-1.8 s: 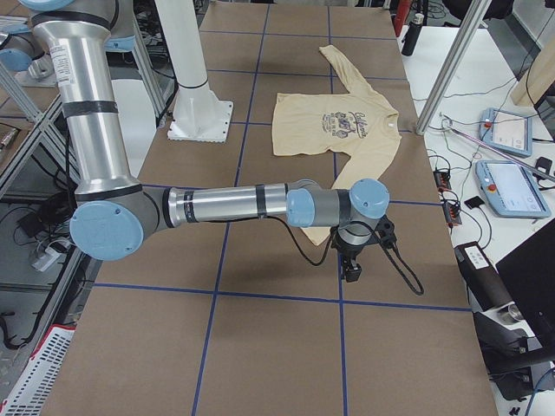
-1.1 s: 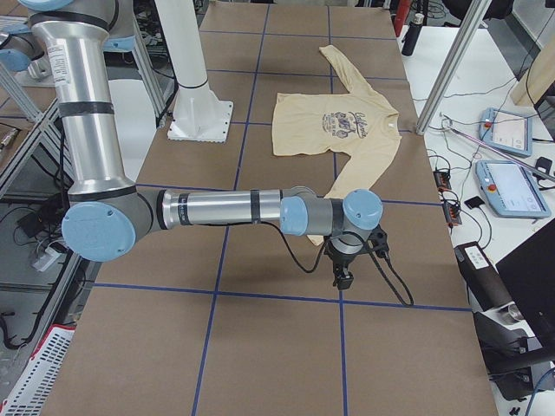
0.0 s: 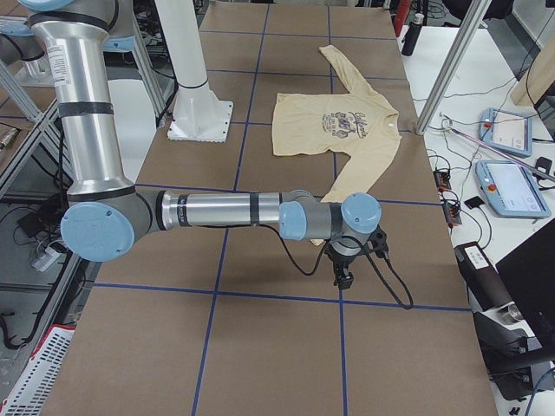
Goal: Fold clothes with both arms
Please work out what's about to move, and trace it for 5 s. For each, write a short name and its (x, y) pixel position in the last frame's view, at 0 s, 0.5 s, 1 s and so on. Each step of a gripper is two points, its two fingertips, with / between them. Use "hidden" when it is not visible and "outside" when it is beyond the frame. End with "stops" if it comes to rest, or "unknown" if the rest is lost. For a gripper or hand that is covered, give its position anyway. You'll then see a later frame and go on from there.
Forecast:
robot's right gripper: (329, 252)/(338, 281) (330, 249)/(340, 277) (329, 249)/(339, 278) (328, 238)/(336, 265) (321, 219)/(323, 244) (313, 218)/(313, 241) (316, 220)/(312, 242) (318, 223)/(313, 244) (322, 226)/(317, 245) (322, 229)/(317, 247) (320, 233)/(315, 249)

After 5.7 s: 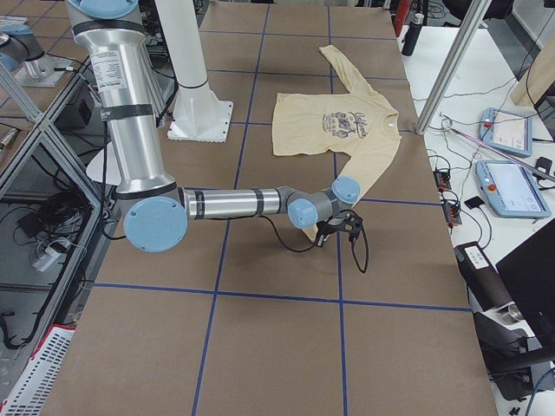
yellow long-sleeve printed shirt: (342, 133) (342, 129) (341, 126) (340, 122) (339, 119) stops
robot's left gripper: outside outside outside outside outside outside outside (322, 7)/(317, 12) (327, 23)/(323, 27) (330, 38)/(327, 41) (334, 41)/(331, 44)
robot's right gripper: (318, 241)/(318, 241) (334, 197)/(334, 197) (352, 129)/(351, 129) (353, 84)/(353, 85) (348, 76)/(348, 76) (351, 66)/(350, 69) (352, 52)/(346, 67) (342, 84)/(335, 100) (329, 125)/(324, 144) (325, 143)/(320, 163) (325, 144)/(320, 165)

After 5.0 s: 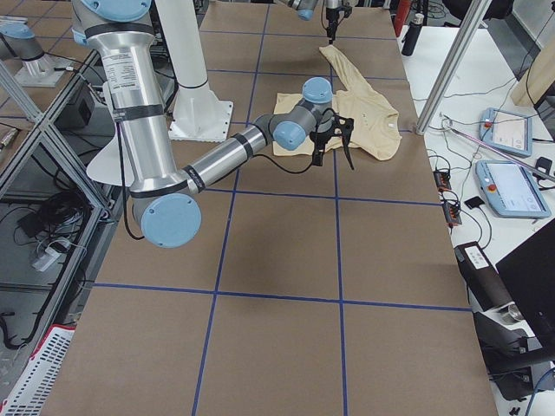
robot's left gripper: (333, 41)/(331, 44) (334, 42)/(332, 46) (333, 44)/(331, 48) (333, 45)/(330, 48) (332, 45)/(330, 48) (331, 46)/(330, 48) (331, 47)/(331, 48) (336, 45)/(336, 45) (339, 46)/(339, 46) (334, 73)/(334, 73) (340, 104)/(340, 104)
robot's right gripper: (325, 144)/(320, 165) (325, 145)/(320, 165) (325, 145)/(320, 166) (325, 146)/(320, 166) (325, 145)/(321, 166) (325, 146)/(320, 166) (325, 146)/(320, 167) (324, 148)/(319, 169) (321, 159)/(317, 180) (326, 184)/(323, 206) (330, 191)/(327, 213)

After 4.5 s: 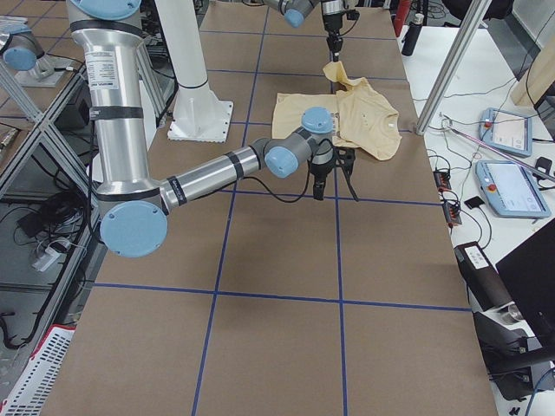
robot's left gripper: (333, 77)/(333, 77) (341, 105)/(341, 105) (346, 115)/(347, 116) (336, 111)/(341, 114) (322, 88)/(324, 90) (322, 79)/(323, 81) (321, 78)/(323, 80) (321, 79)/(323, 81) (321, 79)/(322, 81) (321, 79)/(322, 81) (313, 76)/(316, 79)
robot's right gripper: (327, 186)/(324, 208) (330, 191)/(327, 213) (332, 191)/(329, 213) (325, 170)/(319, 191) (291, 140)/(280, 157) (282, 137)/(270, 152) (285, 137)/(274, 151) (285, 143)/(274, 156) (284, 146)/(273, 159) (280, 151)/(279, 152) (278, 148)/(278, 148)

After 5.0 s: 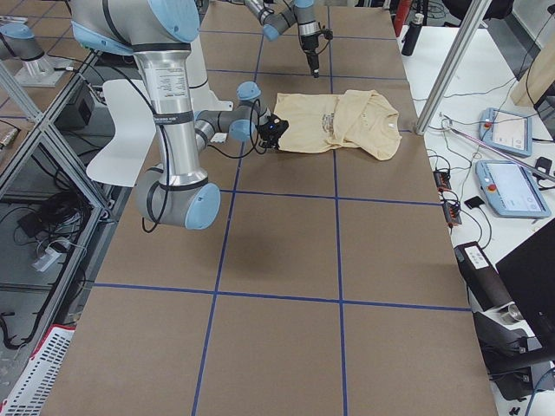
yellow long-sleeve printed shirt: (337, 124) (337, 124) (337, 124) (337, 124) (337, 124) (330, 123) (323, 121) (317, 121) (323, 122) (328, 123) (333, 125)
robot's left gripper: (314, 76)/(317, 79) (293, 89)/(295, 93) (287, 92)/(289, 96) (282, 94)/(284, 97) (281, 95)/(282, 98) (280, 96)/(280, 96) (271, 86)/(271, 86) (259, 82)/(259, 82) (257, 80)/(257, 80) (284, 75)/(284, 75) (318, 71)/(318, 71)
robot's right gripper: (278, 148)/(278, 148) (277, 148)/(277, 149) (277, 148)/(277, 149) (277, 148)/(276, 149) (276, 149)/(275, 149) (276, 147)/(275, 148) (271, 143)/(270, 143) (252, 135)/(251, 136) (258, 132)/(258, 133) (296, 133)/(296, 133) (325, 138)/(325, 138)

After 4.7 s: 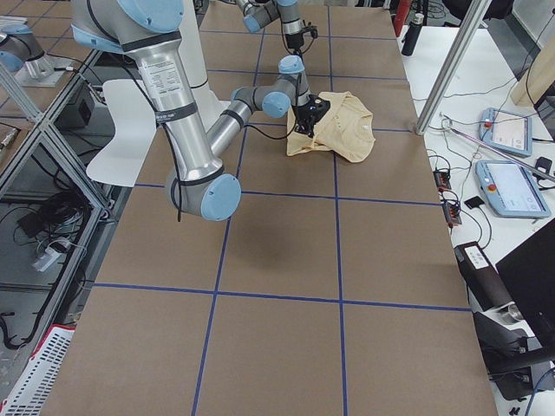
robot's left gripper: (299, 76)/(299, 76) (325, 68)/(325, 68) (343, 76)/(343, 77) (350, 82)/(350, 82) (355, 83)/(355, 84) (361, 75)/(362, 77) (360, 68)/(361, 69) (350, 59)/(351, 60) (348, 55)/(349, 56) stops
robot's right gripper: (309, 136)/(309, 136) (333, 137)/(333, 137) (349, 140)/(349, 141) (357, 147)/(357, 148) (362, 147)/(361, 148) (374, 133)/(364, 145) (344, 123)/(330, 138) (318, 129)/(305, 144) (317, 140)/(303, 154) (320, 143)/(308, 157) (318, 146)/(313, 152)

